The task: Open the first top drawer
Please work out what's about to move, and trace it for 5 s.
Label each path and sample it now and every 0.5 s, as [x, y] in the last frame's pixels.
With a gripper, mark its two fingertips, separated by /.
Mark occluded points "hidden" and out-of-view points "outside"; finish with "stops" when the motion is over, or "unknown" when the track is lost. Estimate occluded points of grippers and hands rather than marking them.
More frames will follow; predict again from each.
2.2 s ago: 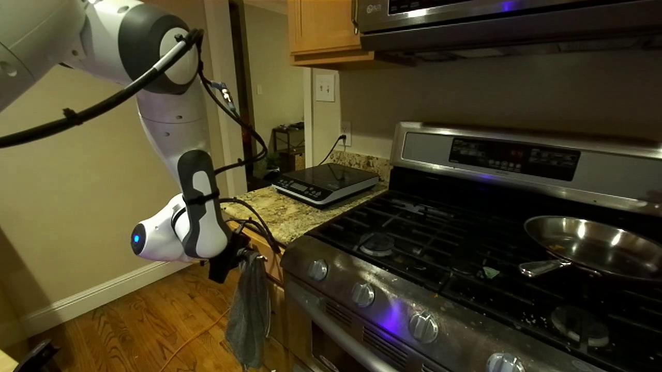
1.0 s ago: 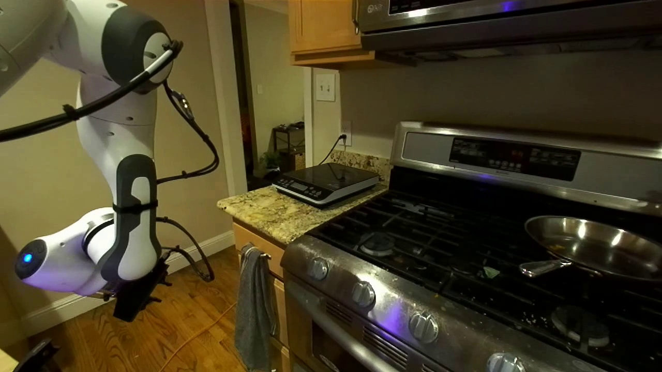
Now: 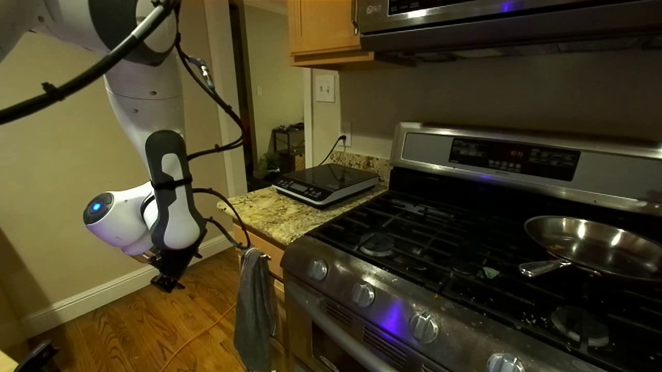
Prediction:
gripper: [197, 259]/[182, 287] [205, 260]/[190, 288] [244, 253]/[230, 279] [257, 247]/[245, 271] [261, 252]/[253, 268] [261, 253]/[257, 261] [260, 254]/[258, 260] [260, 254]/[257, 260] [259, 254]/[257, 261] [257, 255]/[255, 261] [254, 257]/[251, 263]

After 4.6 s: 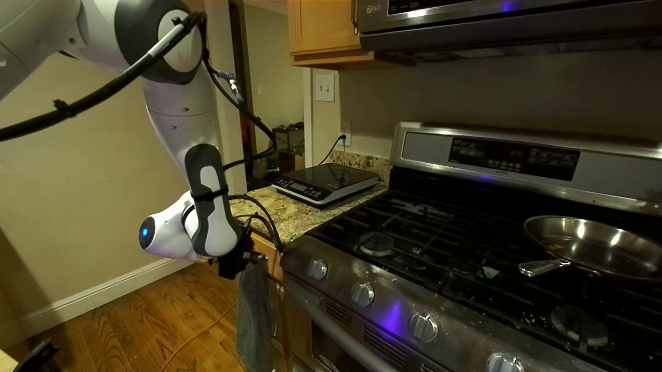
gripper: [256, 255]/[254, 262] [253, 257]/[251, 263] [222, 270]/[219, 277] [225, 267]/[219, 280] [236, 254]/[226, 279] [246, 253]/[235, 280] [247, 253]/[235, 280] [254, 249]/[240, 274] [259, 247]/[244, 270] [262, 254]/[252, 268] [262, 255]/[256, 263]

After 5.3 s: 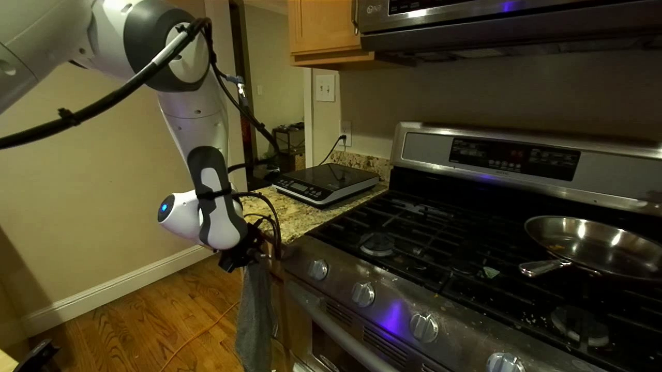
wooden drawer: [258, 251] [258, 251] [258, 251] [258, 251] [258, 251] [257, 252] [257, 252] [250, 262] [231, 273] [210, 282] [204, 286]
gray towel: [254, 311] [254, 311] [254, 311] [254, 311] [254, 311] [254, 312] [253, 313] [239, 322] [203, 332] [163, 338] [152, 336]
gripper: [262, 255]/[257, 261] [261, 255]/[258, 260] [259, 256]/[257, 261] [255, 257]/[252, 263] [256, 257]/[253, 263] [258, 256]/[255, 262] [256, 256]/[254, 262] [243, 263]/[240, 270] [194, 289]/[190, 296] [160, 306]/[145, 330] [126, 278]/[103, 315]

